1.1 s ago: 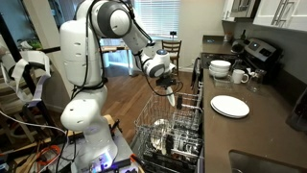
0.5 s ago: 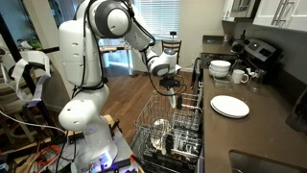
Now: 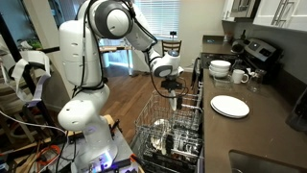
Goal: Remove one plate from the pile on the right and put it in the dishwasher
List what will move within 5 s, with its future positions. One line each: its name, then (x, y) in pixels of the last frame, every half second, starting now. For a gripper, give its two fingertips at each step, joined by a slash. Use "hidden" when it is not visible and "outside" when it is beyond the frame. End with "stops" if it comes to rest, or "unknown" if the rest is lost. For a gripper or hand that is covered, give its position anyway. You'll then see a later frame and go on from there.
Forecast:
white plate: (173, 99) (174, 103) (176, 106) (176, 105) (175, 100) (174, 99) (173, 100) (174, 103) (175, 105) (175, 107) (175, 108)
gripper: (170, 92)/(169, 92) (171, 95)/(171, 95) (173, 97)/(173, 97) (174, 97)/(173, 97) (171, 91)/(171, 91) (171, 90)/(170, 90) (171, 91)/(170, 91) (171, 94)/(171, 94) (173, 96)/(172, 96) (174, 97)/(174, 97) (175, 99)/(174, 98)

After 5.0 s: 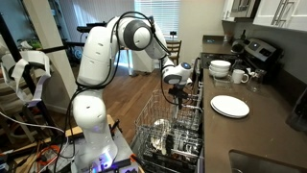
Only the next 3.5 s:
gripper: (175, 99)/(174, 98) (175, 100)/(174, 100) (175, 101)/(174, 101) (176, 102)/(173, 101) (179, 102)/(172, 99) (182, 96)/(172, 95) (181, 90)/(171, 91) (177, 87)/(167, 90)

